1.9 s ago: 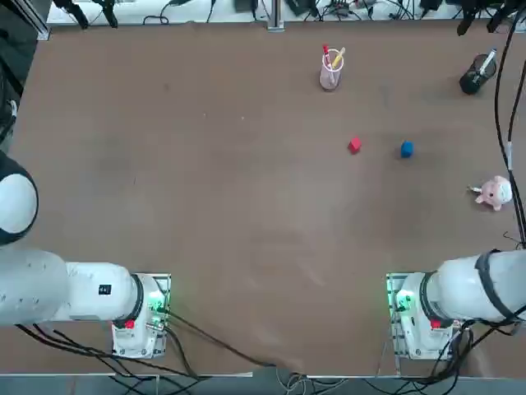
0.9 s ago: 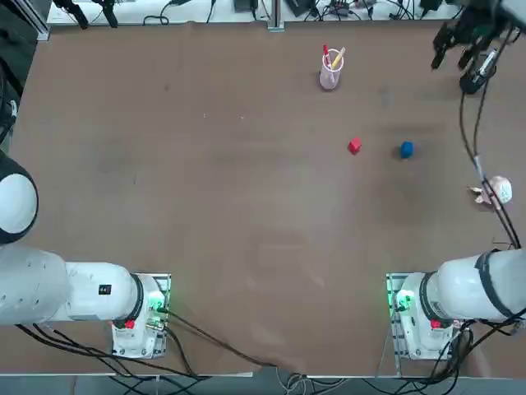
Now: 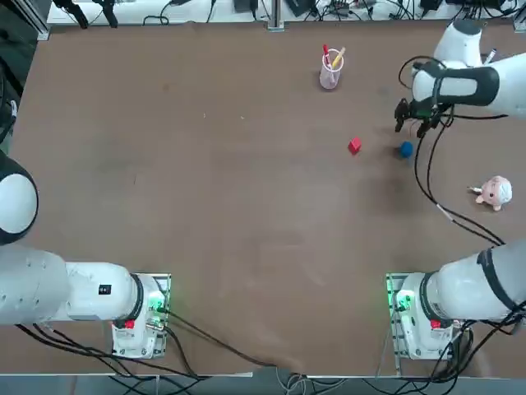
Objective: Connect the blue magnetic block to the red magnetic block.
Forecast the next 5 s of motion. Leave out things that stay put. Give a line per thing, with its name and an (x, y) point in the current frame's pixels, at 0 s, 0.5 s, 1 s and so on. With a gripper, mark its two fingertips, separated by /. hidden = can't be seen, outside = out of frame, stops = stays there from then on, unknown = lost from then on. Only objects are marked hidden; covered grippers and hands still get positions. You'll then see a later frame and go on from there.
blue magnetic block: (407, 149) (407, 149) (407, 149) (407, 149) (407, 145) (407, 141) (406, 136) (405, 132) stops
right gripper: (397, 131)/(418, 137) (394, 140)/(414, 146) (396, 144)/(415, 150) (396, 149)/(414, 153) (398, 147)/(413, 148) (399, 143)/(413, 143) (399, 139)/(413, 138) (399, 136)/(413, 134) (397, 131)/(414, 132) (400, 121)/(422, 119) (376, 118)/(397, 114)

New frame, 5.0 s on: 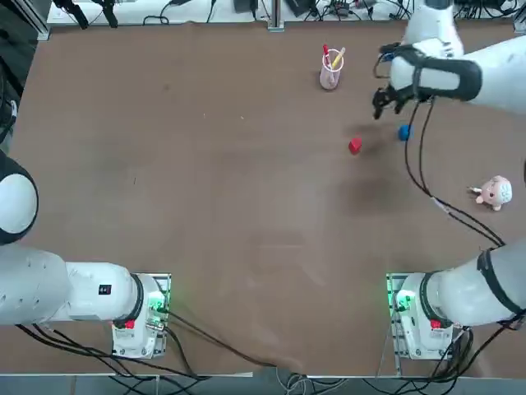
red magnetic block: (354, 146) (354, 146) (354, 146) (354, 146) (354, 146) (354, 146) (356, 137) (365, 129) (379, 125) (394, 124) (396, 128)
right gripper: (376, 118)/(397, 114) (357, 133)/(377, 126) (348, 145)/(366, 138) (347, 150)/(363, 144) (347, 152)/(363, 145) (349, 152)/(361, 146) (350, 142)/(363, 139) (359, 129)/(370, 137) (375, 122)/(381, 137) (391, 120)/(395, 137) (394, 123)/(397, 140)

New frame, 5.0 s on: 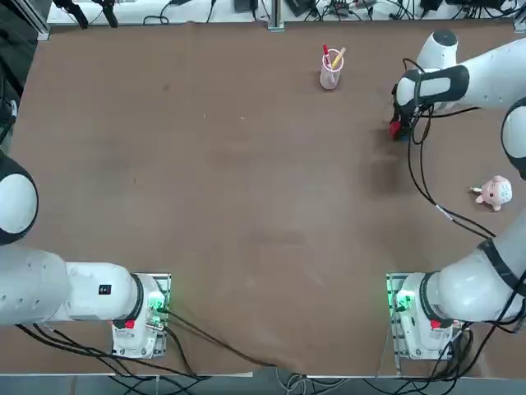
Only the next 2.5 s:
right gripper: (394, 123)/(397, 140) (396, 126)/(399, 142) (395, 126)/(399, 143) (399, 113)/(412, 131) (408, 81)/(425, 100) (422, 54)/(447, 64)

